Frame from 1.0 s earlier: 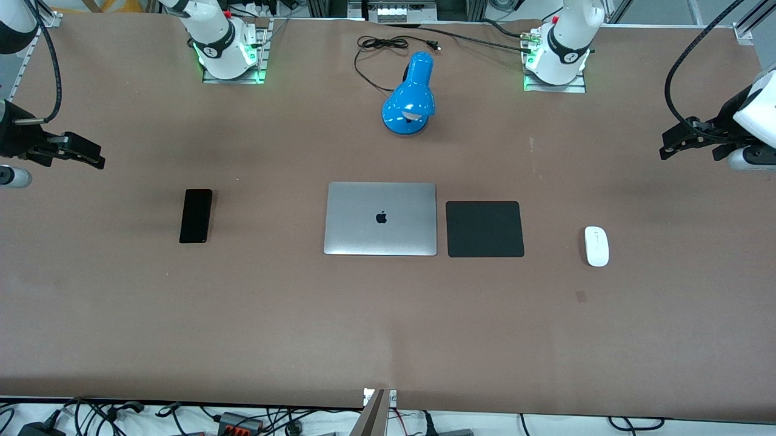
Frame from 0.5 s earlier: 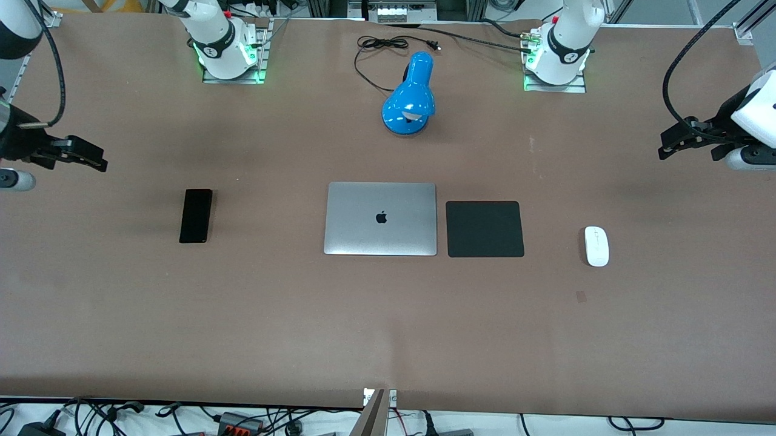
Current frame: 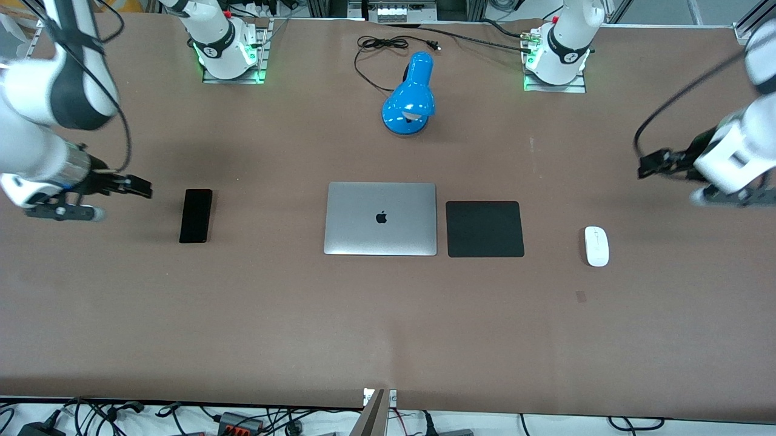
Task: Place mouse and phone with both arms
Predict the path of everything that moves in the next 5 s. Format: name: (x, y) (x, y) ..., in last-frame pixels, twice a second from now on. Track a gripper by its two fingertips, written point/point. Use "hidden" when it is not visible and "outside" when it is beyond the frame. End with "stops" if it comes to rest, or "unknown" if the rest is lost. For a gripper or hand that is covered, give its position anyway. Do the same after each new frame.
black phone: (196, 216) (196, 216) (196, 216) (196, 216) (202, 217) (209, 218) (224, 219) (268, 215) (284, 214) stops
white computer mouse: (597, 246) (597, 246) (597, 246) (597, 246) (609, 239) (625, 229) (624, 220) (558, 210) (516, 220) (498, 231) (492, 235)
robot's left gripper: (641, 175)/(685, 176) (601, 239)/(637, 239) (592, 256)/(625, 257) (583, 247)/(614, 249) (585, 247)/(605, 248) (596, 246)/(618, 248) (621, 214)/(647, 218) (551, 199)/(577, 203) (501, 217)/(525, 219) (482, 234)/(503, 235) (482, 236)/(502, 237)
robot's right gripper: (110, 192)/(148, 194) (154, 205)/(186, 207) (168, 212)/(199, 212) (177, 214)/(208, 213) (181, 215)/(211, 213) (185, 215)/(210, 213) (215, 217)/(241, 215) (270, 210)/(294, 209) (267, 217)/(298, 216) (172, 218)/(209, 224) (46, 161)/(92, 170)

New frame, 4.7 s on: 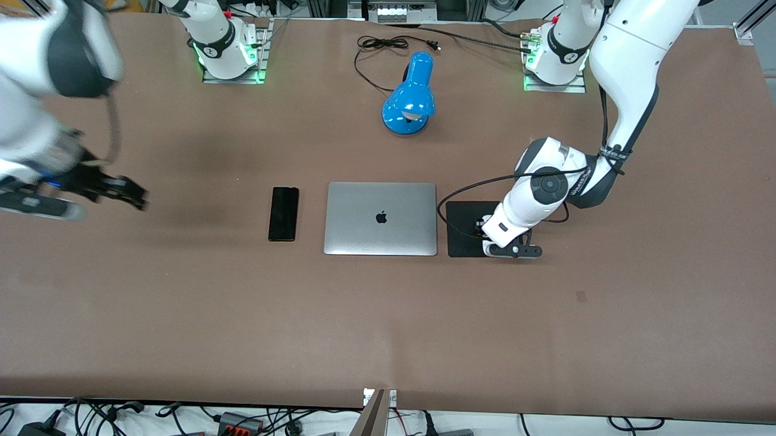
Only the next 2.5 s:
robot's left gripper: (480, 235)/(501, 236) (481, 235)/(501, 236) (478, 239)/(509, 239) (539, 228)/(581, 230) (623, 209)/(671, 207) (658, 173)/(705, 172)
robot's right gripper: (99, 199)/(141, 206) (30, 143)/(79, 150) (36, 154)/(84, 159) (41, 152)/(88, 157) stops

